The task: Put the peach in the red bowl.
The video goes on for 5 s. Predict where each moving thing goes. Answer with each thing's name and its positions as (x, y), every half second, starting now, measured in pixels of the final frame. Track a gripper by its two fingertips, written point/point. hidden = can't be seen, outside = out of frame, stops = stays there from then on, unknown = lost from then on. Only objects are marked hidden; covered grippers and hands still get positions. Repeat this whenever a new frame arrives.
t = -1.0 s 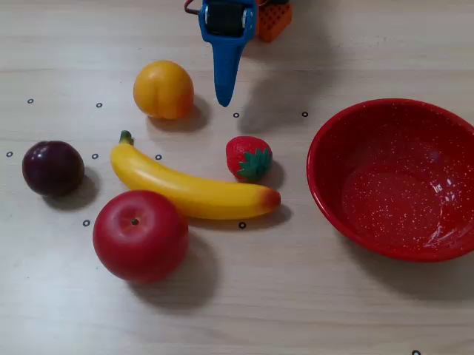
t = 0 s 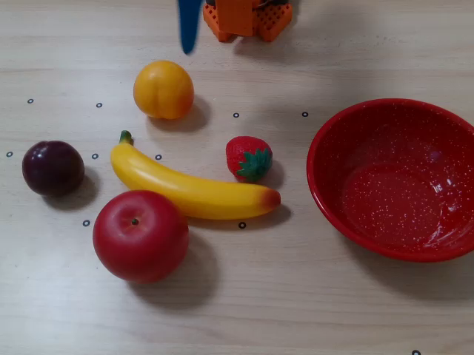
yellow-orange peach: (164, 89) (164, 89) (164, 89) (164, 89) (164, 90) (159, 89) (140, 66) (284, 32) (390, 113) (390, 174) (395, 182)
blue robot gripper: (188, 52)/(193, 34) (164, 63)/(170, 30) (169, 98)/(169, 53) (173, 111)/(171, 66) (175, 123)/(171, 78) (166, 124)/(164, 80) (140, 104)/(145, 61) (311, 55)/(275, 29) (431, 153)/(368, 109) (426, 208)/(370, 163) (432, 167)/(380, 139)

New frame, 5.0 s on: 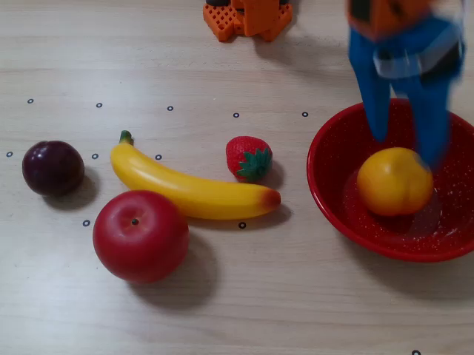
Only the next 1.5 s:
blue robot gripper: (432, 167)/(380, 139) (278, 21)/(263, 7) (221, 29)/(224, 17) (227, 104)/(229, 84)

